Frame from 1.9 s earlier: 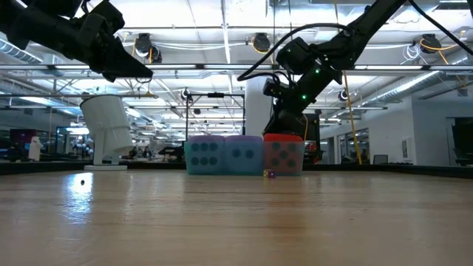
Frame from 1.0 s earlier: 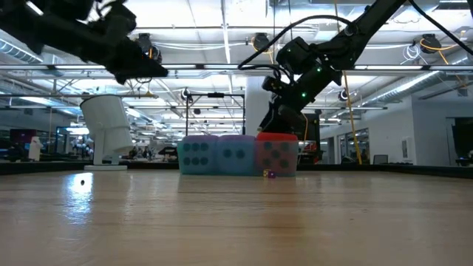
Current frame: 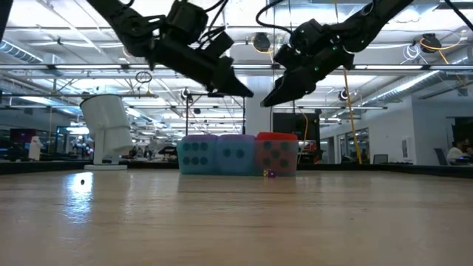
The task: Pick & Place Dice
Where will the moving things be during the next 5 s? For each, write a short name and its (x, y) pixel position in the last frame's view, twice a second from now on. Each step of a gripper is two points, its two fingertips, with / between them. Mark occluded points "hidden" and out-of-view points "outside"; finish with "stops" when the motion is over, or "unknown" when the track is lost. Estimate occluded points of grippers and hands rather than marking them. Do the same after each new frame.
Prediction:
robot's left gripper: (250, 94)/(250, 94) (270, 106)/(270, 106) (266, 112)/(266, 112) (209, 71)/(209, 71) (164, 122)/(164, 122) (163, 141)/(163, 141) (160, 148)/(160, 148) (165, 143)/(165, 143) (165, 143)/(165, 143) (175, 121)/(175, 121) (161, 75)/(161, 75)
robot's right gripper: (265, 106)/(262, 105) (275, 109)/(271, 113) (273, 108)/(270, 113) (265, 95)/(265, 99) (278, 104)/(278, 104) (306, 117)/(306, 117) (305, 132)/(305, 132) (289, 145)/(289, 145) (291, 147)/(291, 147) (277, 120)/(277, 120) (276, 99)/(276, 99)

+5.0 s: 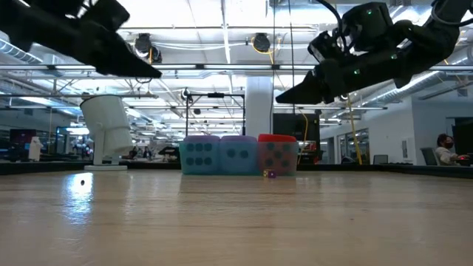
robot's left gripper: (161, 75)/(161, 75) (137, 67)/(137, 67) stops
robot's right gripper: (276, 99)/(276, 99) (277, 101)/(277, 101) (283, 111)/(285, 109) (279, 164)/(286, 160) (273, 176)/(280, 171) (270, 185)/(277, 179) (275, 182)/(276, 180) (260, 127)/(261, 127) (272, 80)/(274, 81) (268, 127)/(271, 128) (263, 113)/(271, 123)

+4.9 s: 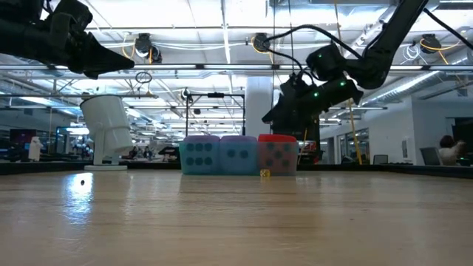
robot's left gripper: (135, 65)/(134, 65) (135, 65)/(134, 65) (135, 65)/(134, 64) (135, 65)/(134, 64) (144, 73)/(144, 73) (199, 80)/(199, 80) (250, 88)/(250, 88) (269, 108)/(269, 108) (262, 119)/(262, 119) (248, 72)/(248, 72) (177, 57)/(177, 57)
robot's right gripper: (264, 119)/(272, 126) (265, 107)/(271, 120) (269, 125)/(270, 125) (266, 121)/(276, 126) (265, 127)/(270, 120) (262, 125)/(266, 115) (261, 122)/(266, 112) (261, 121)/(265, 111) (260, 120)/(264, 110) (267, 111)/(272, 110) (263, 57)/(265, 71)

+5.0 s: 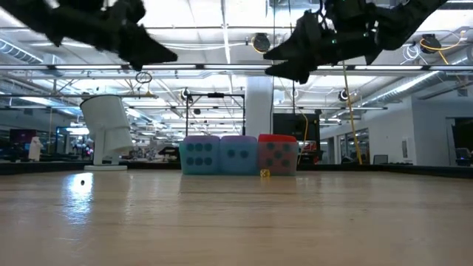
robot's left gripper: (177, 57)/(177, 57) (164, 72)/(164, 71) (164, 73)/(164, 72) stops
robot's right gripper: (263, 57)/(265, 71) (277, 107)/(278, 116) (275, 167)/(280, 164) (272, 176)/(286, 173) (268, 183)/(279, 180) (269, 183)/(279, 181) (269, 182)/(278, 180) (270, 186)/(275, 184) (264, 180)/(266, 177) (258, 166)/(259, 162) (262, 84)/(264, 84)

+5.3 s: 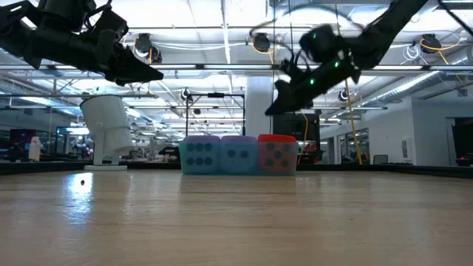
robot's left gripper: (163, 76)/(163, 75) (163, 78)/(163, 77) (173, 77)/(173, 77) (233, 86)/(233, 86) (264, 104)/(264, 104) (262, 113)/(262, 113) (240, 84)/(240, 84) (158, 36)/(158, 36) (119, 10)/(119, 10) (120, 26)/(120, 26) (112, 34)/(112, 34)
robot's right gripper: (266, 111)/(268, 111) (259, 125)/(263, 124) (256, 125)/(260, 118) (256, 125)/(259, 118) (256, 125)/(259, 118) (254, 124)/(257, 117) (262, 108)/(265, 109) (303, 40)/(303, 43) (334, 13)/(334, 13) (354, 48)/(354, 48) (365, 64)/(365, 64)

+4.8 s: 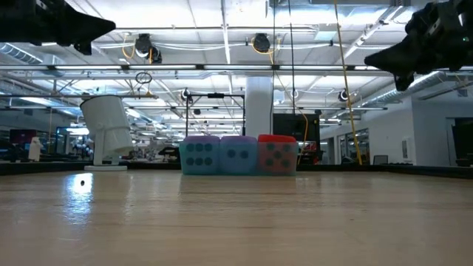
robot's left gripper: (115, 27)/(115, 27) (119, 66)/(119, 66) (122, 80)/(122, 80) stops
robot's right gripper: (365, 57)/(365, 57) (359, 71)/(359, 71) (357, 87)/(357, 87) stops

